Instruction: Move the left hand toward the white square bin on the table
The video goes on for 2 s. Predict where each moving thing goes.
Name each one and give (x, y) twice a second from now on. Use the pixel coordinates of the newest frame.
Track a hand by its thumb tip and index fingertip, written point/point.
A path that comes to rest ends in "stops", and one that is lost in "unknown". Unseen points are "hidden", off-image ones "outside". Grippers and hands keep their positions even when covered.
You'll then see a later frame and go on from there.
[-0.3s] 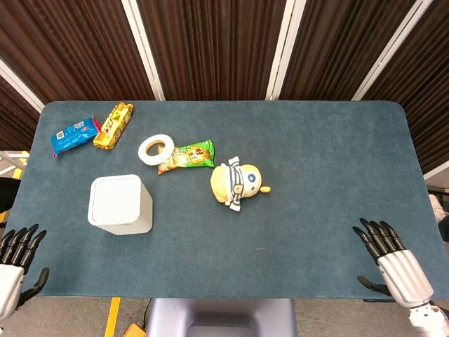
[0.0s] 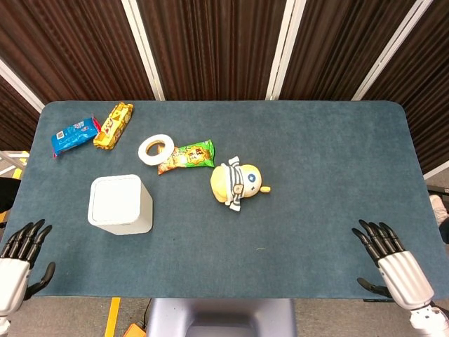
left robot hand: (53, 263)/(51, 226) (78, 251)/(82, 216) (96, 243)/(104, 209) (83, 250)/(89, 215) (58, 262)/(60, 225)
right robot hand: (358, 279)/(353, 230) (353, 282)/(345, 233) (349, 285)/(340, 235) stops

